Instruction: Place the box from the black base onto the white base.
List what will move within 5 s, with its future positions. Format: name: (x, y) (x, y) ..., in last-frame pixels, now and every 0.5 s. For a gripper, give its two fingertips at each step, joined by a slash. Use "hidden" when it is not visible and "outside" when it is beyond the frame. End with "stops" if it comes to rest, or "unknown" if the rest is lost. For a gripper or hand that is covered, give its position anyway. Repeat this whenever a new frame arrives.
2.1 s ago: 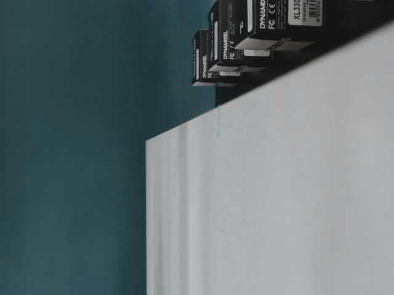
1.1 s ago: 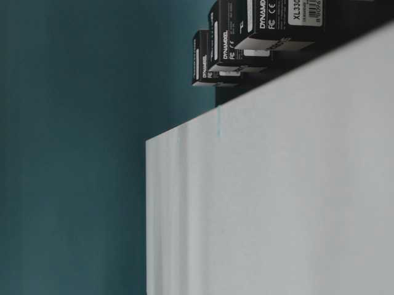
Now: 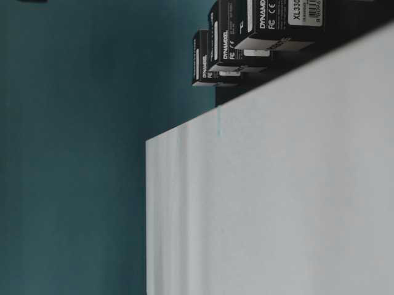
black Dynamixel box: (217, 58) (217, 58) (217, 58) (217, 58) (217, 58) (217, 58) (218, 58) (203, 60) (161, 65) (118, 81) (84, 116)
black robot gripper: outside (187, 0)/(184, 5) (208, 4)/(202, 19) (218, 18)/(208, 31) (223, 34)/(214, 44) (225, 47)/(217, 56) (226, 54)/(219, 62) (211, 60)/(205, 67) (169, 65)/(165, 71) (125, 80)/(123, 85) (90, 116)/(91, 119)

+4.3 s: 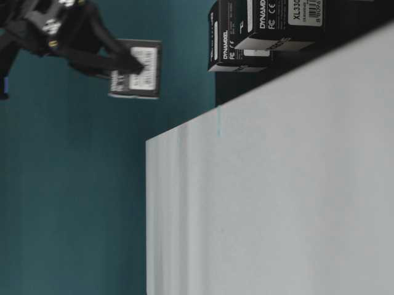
black Dynamixel box: (135, 69) (92, 98) (73, 143) (97, 164) (119, 165) (127, 165) stops
black robot gripper: (144, 68)/(140, 74) (98, 97)/(97, 102) (80, 143)/(81, 145) (104, 164)/(105, 164) (128, 165)/(127, 165) (137, 165)/(135, 165) (139, 166)/(136, 165) (137, 173)/(135, 171) (134, 176)/(132, 173) (90, 192)/(95, 188) (46, 198)/(58, 194)

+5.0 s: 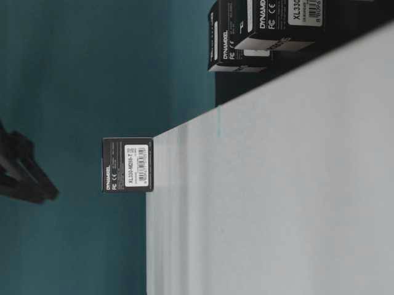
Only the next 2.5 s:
black robot gripper: (46, 198)/(58, 194) (23, 143)/(36, 143) (1, 88)/(14, 92) outside outside outside

